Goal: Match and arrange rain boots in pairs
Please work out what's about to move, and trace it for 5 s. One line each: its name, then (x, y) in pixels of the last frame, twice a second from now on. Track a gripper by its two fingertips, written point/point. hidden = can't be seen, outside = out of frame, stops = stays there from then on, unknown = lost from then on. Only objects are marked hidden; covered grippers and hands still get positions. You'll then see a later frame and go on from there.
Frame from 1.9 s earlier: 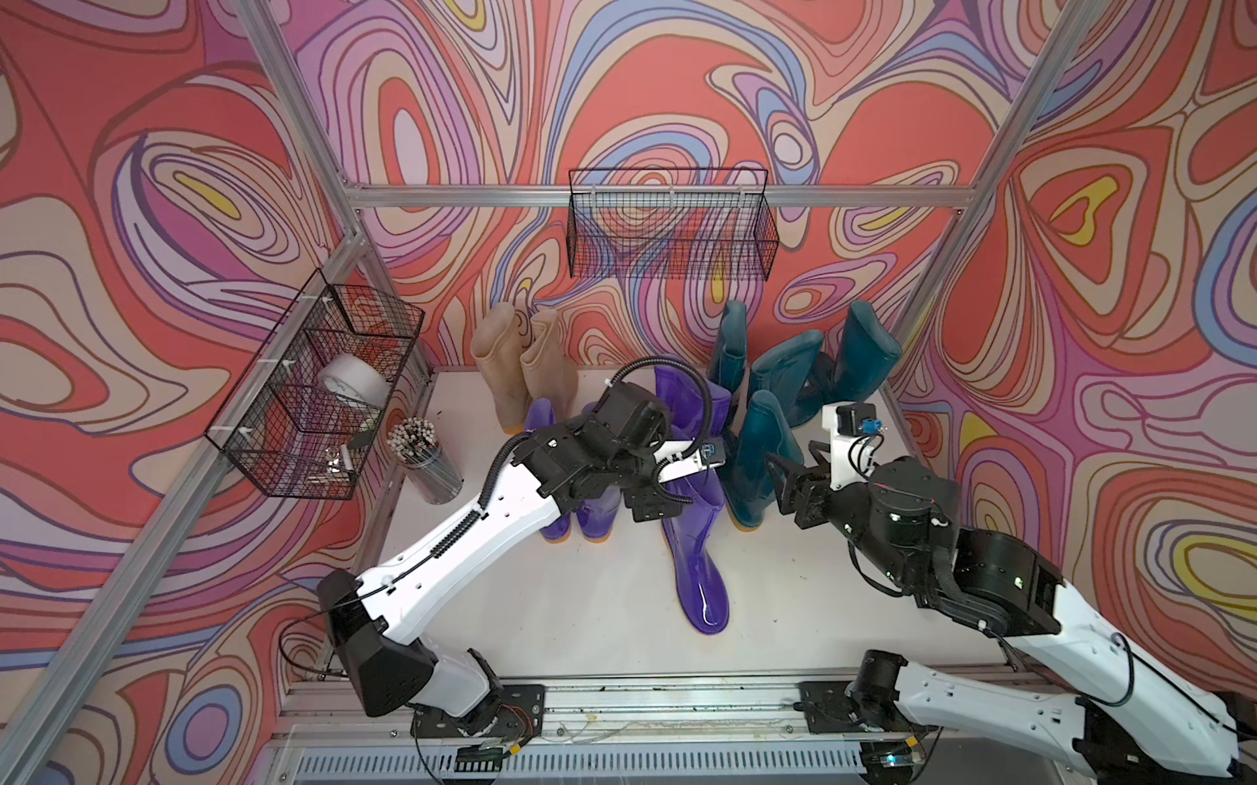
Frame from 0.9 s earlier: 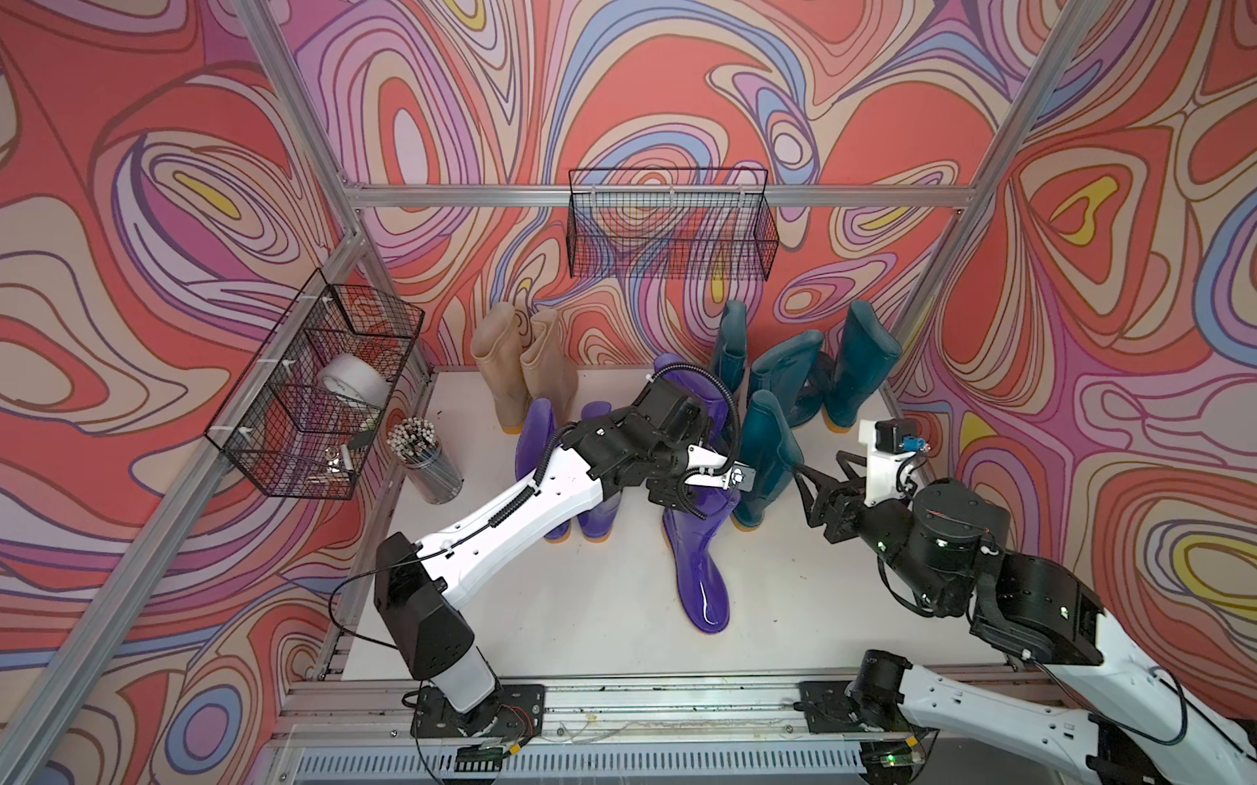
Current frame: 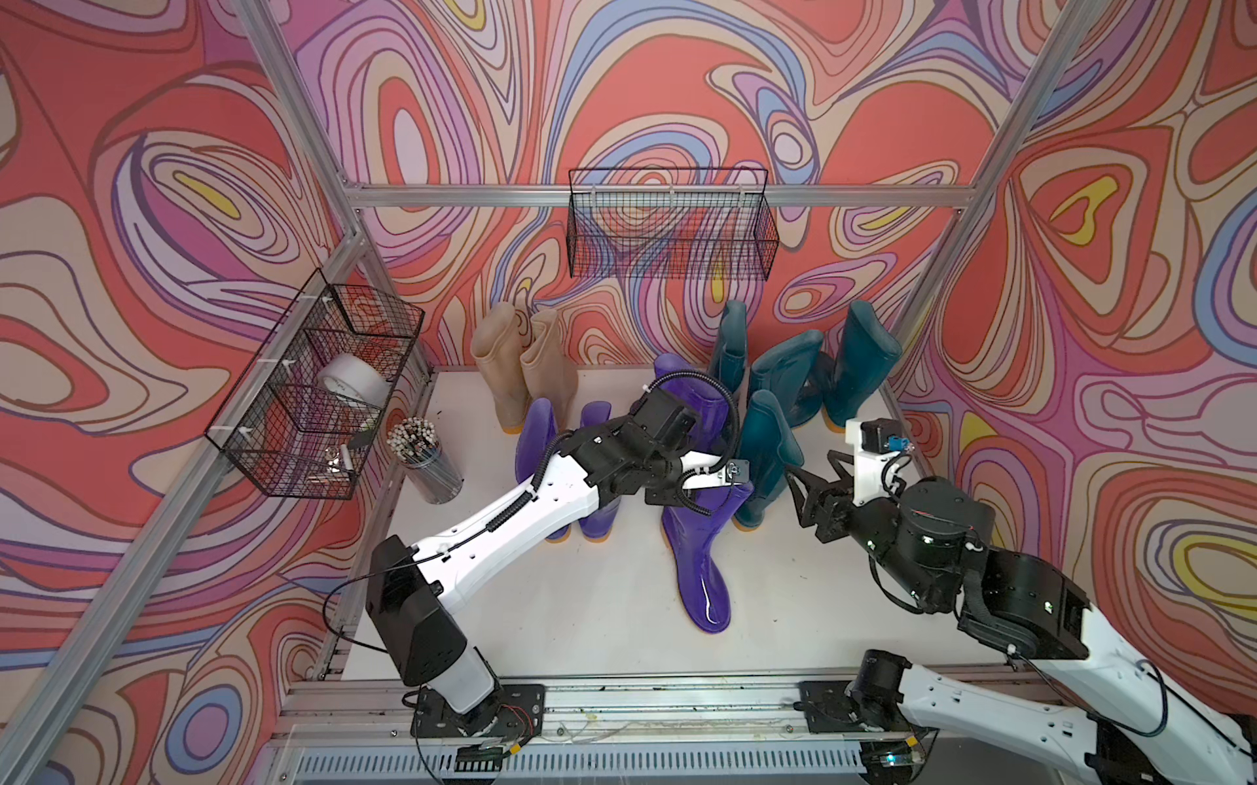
purple rain boot: (699, 544) (707, 506) (658, 546) (645, 555) (661, 537) (659, 533) (653, 527) (650, 528) (650, 526) (653, 523) (654, 514)
robot's left gripper: (696, 472)/(696, 475) (694, 464)/(695, 467) (664, 506)/(666, 507) (662, 512)/(665, 512) (669, 505)/(671, 505) (666, 493)/(668, 493) (665, 481)/(667, 482) (661, 482)/(663, 482) (662, 481)/(664, 482) (666, 478)/(668, 478) (666, 465)/(668, 466)
robot's right gripper: (786, 466)/(827, 454) (799, 452)/(843, 444) (793, 446)/(837, 439) (757, 434)/(800, 425) (748, 407)/(789, 401) (701, 375)/(740, 368) (681, 385)/(717, 374) (676, 381)/(711, 367) (672, 393)/(705, 377) (690, 392)/(690, 392) (712, 386)/(713, 386)

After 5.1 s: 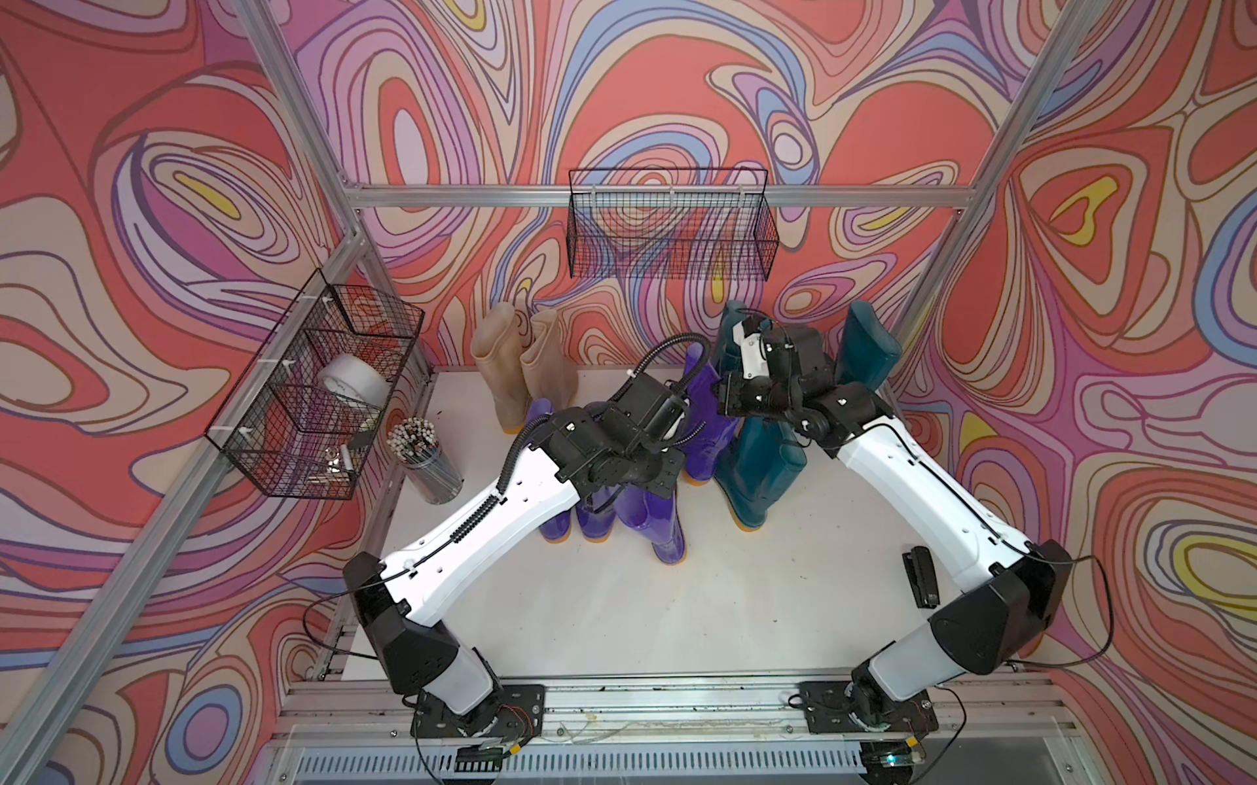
purple rain boot: (654, 512) (652, 512) (653, 493) (649, 484) (646, 483) (645, 481) (647, 476) stops
purple rain boot: (701, 418) (695, 459) (697, 457) (696, 458) (689, 460) stops
robot's left gripper: (666, 465)/(668, 466) (661, 455)/(663, 456) (663, 438)/(664, 440) (649, 437)/(651, 439) (648, 433)/(650, 434) (640, 421)/(652, 432) (618, 397)/(659, 422) (601, 424)/(645, 446) (604, 426)/(648, 449) (571, 426)/(620, 445) (548, 436)/(598, 444)
robot's right gripper: (712, 386)/(713, 386) (699, 425)/(701, 425) (707, 422)/(708, 422) (705, 425)/(706, 425) (685, 437)/(686, 437) (682, 436)/(683, 436) (695, 437)/(695, 438) (694, 433)/(704, 441) (714, 376)/(744, 385) (811, 347)/(859, 360) (790, 332)/(823, 357)

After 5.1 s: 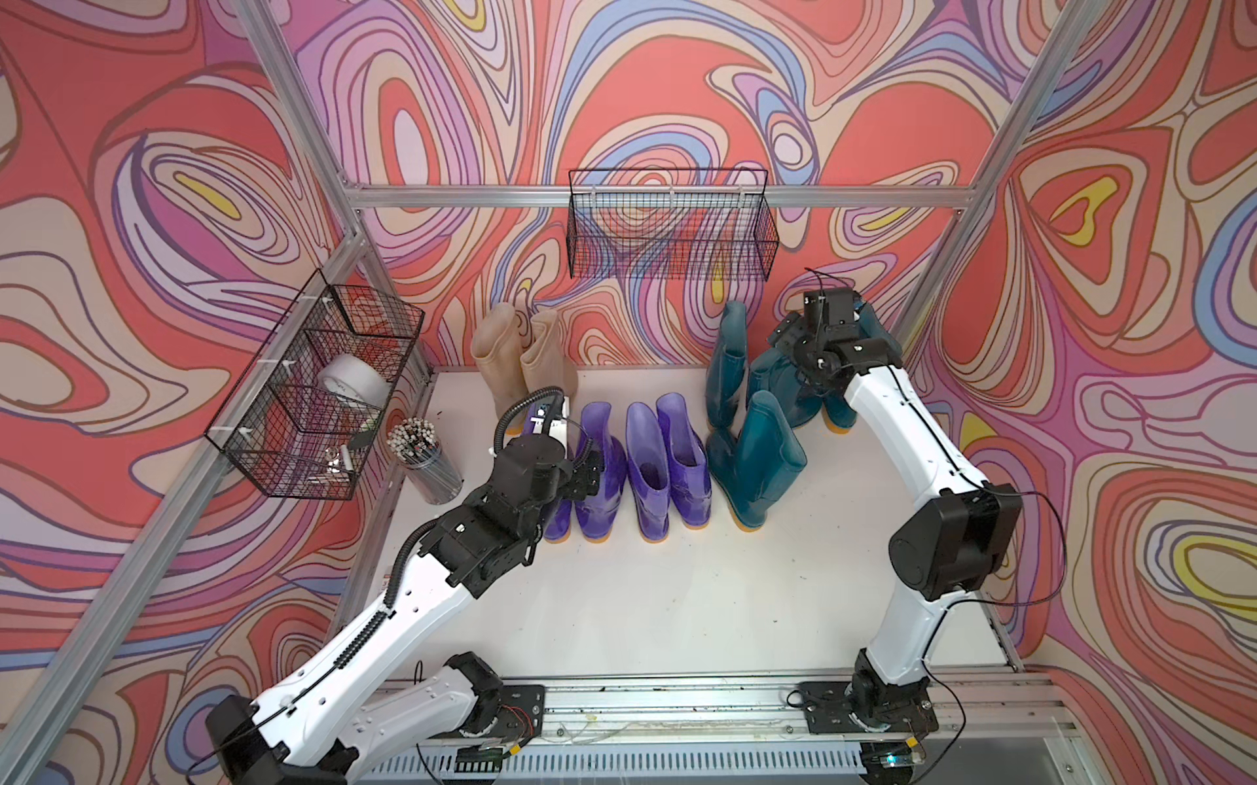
teal rain boot: (756, 461) (756, 461) (756, 461) (756, 461) (756, 461) (756, 461) (756, 461) (756, 461) (771, 453) (786, 445) (789, 426)
teal rain boot: (786, 377) (786, 377) (778, 363) (799, 367) (810, 372) stops
robot's right gripper: (780, 331)/(811, 357) (784, 353)/(785, 354) (791, 337)/(792, 337) (814, 337)/(815, 337) (840, 336)/(842, 336) (842, 320)/(864, 322) (810, 303)/(848, 307) (767, 414)/(805, 412) (768, 438)/(780, 437) (804, 430)/(805, 429) (803, 386)/(804, 386)

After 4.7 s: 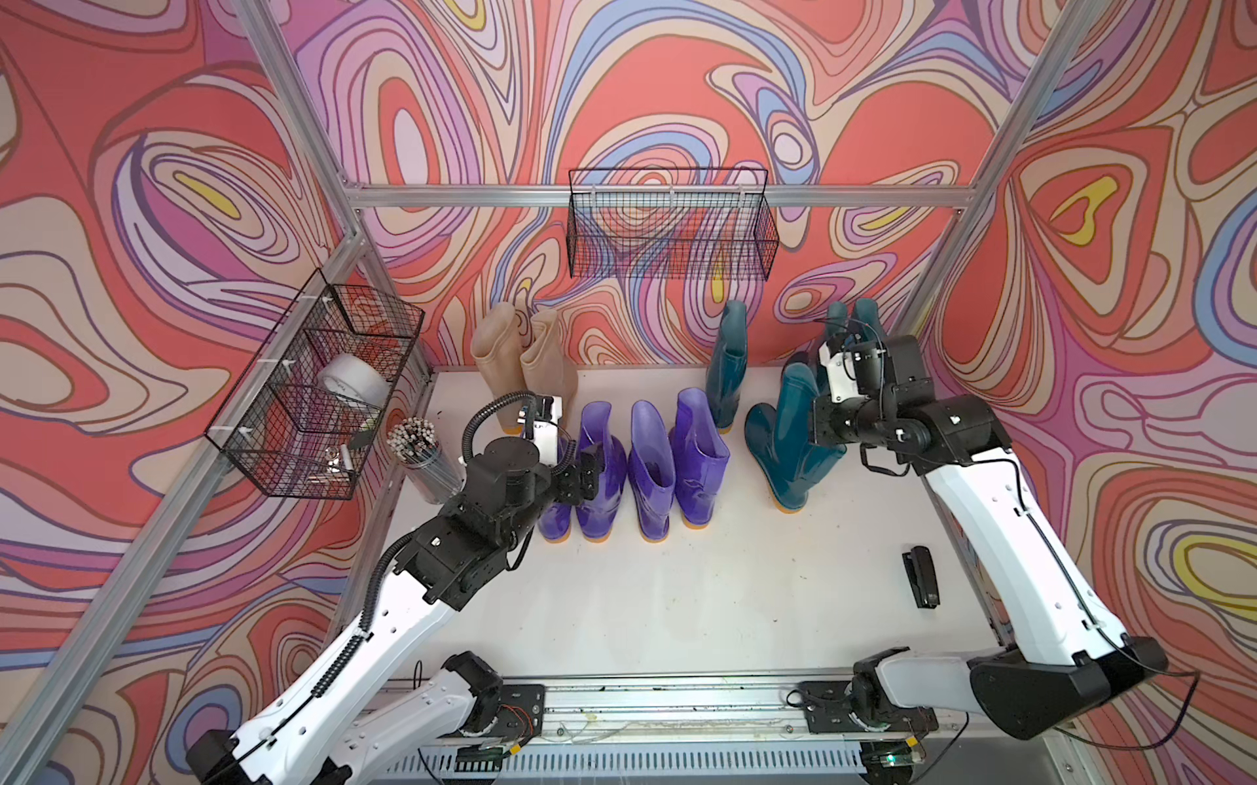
teal rain boot: (792, 442) (787, 415) (782, 389) (774, 377) (766, 371) (770, 375) (782, 377) stops
robot's right gripper: (811, 414)/(813, 414) (799, 373)/(800, 373) (805, 353)/(807, 353) (794, 344)/(795, 344) (779, 342)/(781, 343) (787, 346)/(788, 347) (810, 344)/(811, 344) (795, 336)/(817, 343) (729, 327)/(772, 332) (717, 358)/(752, 361) (750, 360)/(751, 361)

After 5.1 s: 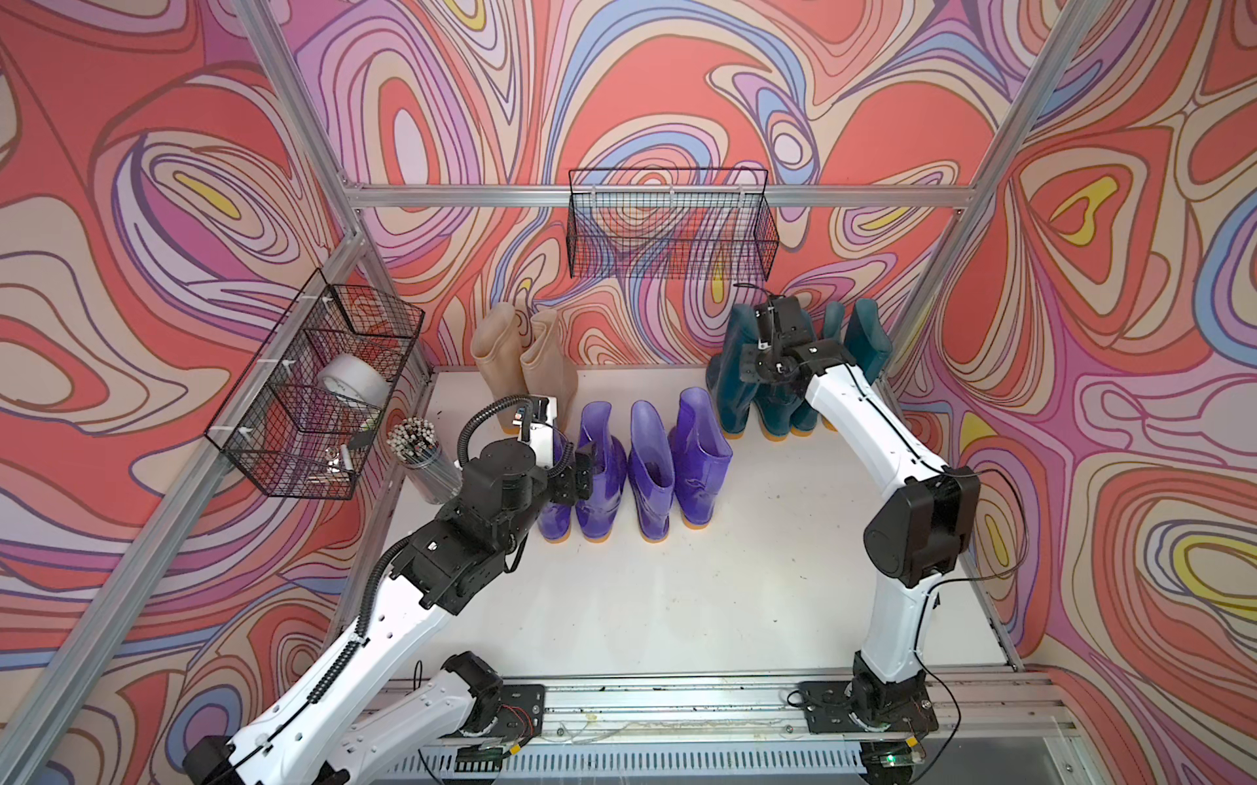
teal rain boot: (782, 379) (782, 379) (782, 379) (782, 379) (782, 379) (782, 379) (782, 379) (782, 379) (782, 379) (778, 379) (766, 398)
teal rain boot: (735, 373) (746, 385) (755, 396) (808, 438) (824, 466) (831, 476) stops
robot's right gripper: (759, 362)/(761, 362) (783, 375)/(784, 375) (783, 377)/(785, 377) (843, 423)/(845, 423) (854, 453)/(855, 453) (858, 458)/(860, 459) (864, 412)/(901, 421) (799, 374)/(824, 379) (793, 371)/(825, 378) (802, 371)/(806, 371) (776, 380)/(777, 380)

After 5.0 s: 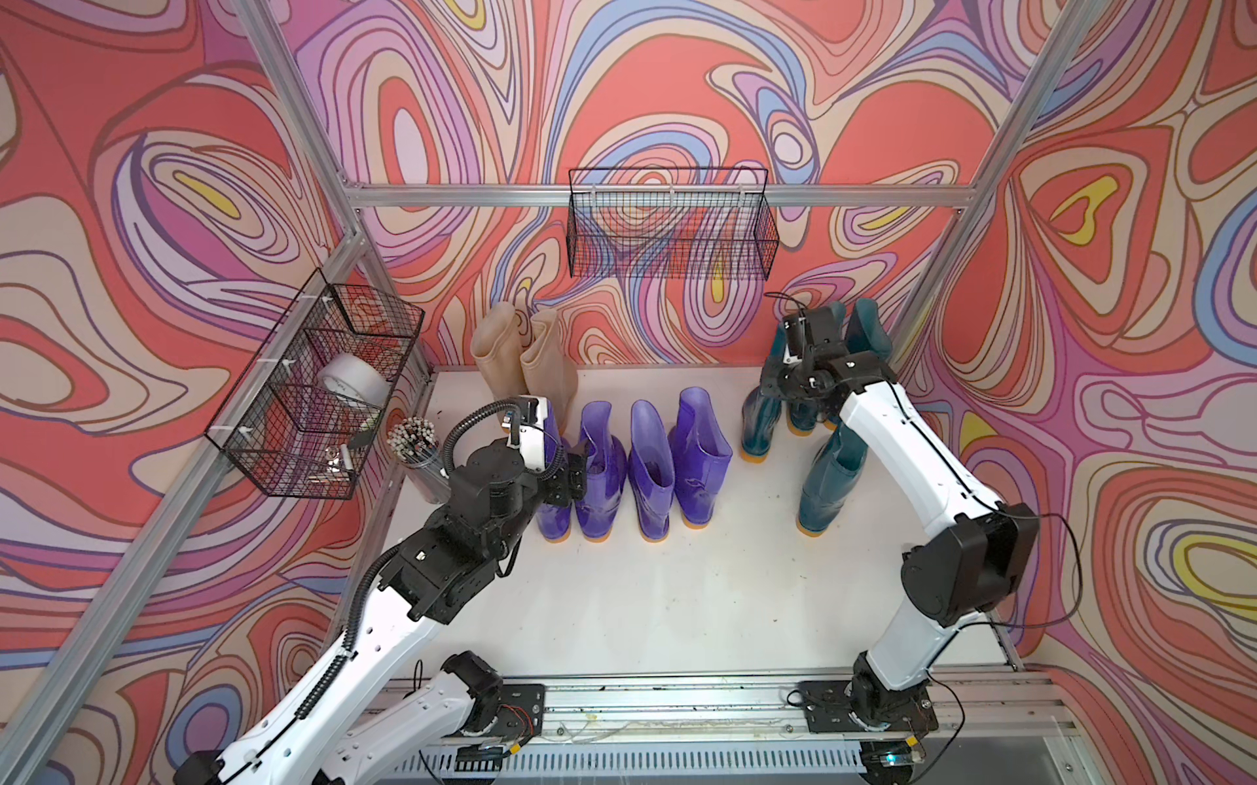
teal rain boot: (766, 398) (754, 436) (748, 461) stops
teal rain boot: (833, 475) (833, 475) (833, 475) (833, 475) (833, 475) (822, 474) (790, 471) stops
robot's left gripper: (537, 433)/(588, 441) (537, 433)/(588, 442) (538, 433)/(589, 442) (538, 434)/(589, 442) (538, 434)/(589, 442) (539, 434)/(590, 443) (539, 434)/(590, 443) (538, 434)/(589, 443) (538, 434)/(589, 443) (514, 428)/(577, 435) (478, 439)/(544, 440)
robot's right gripper: (776, 380)/(777, 380) (767, 423)/(768, 424) (758, 461)/(759, 462) (794, 412)/(829, 419) (833, 416)/(894, 429) (852, 443)/(856, 444) (793, 433)/(794, 434) (753, 436)/(754, 436) (776, 448)/(800, 449) (788, 415)/(835, 418) (845, 379)/(905, 389)

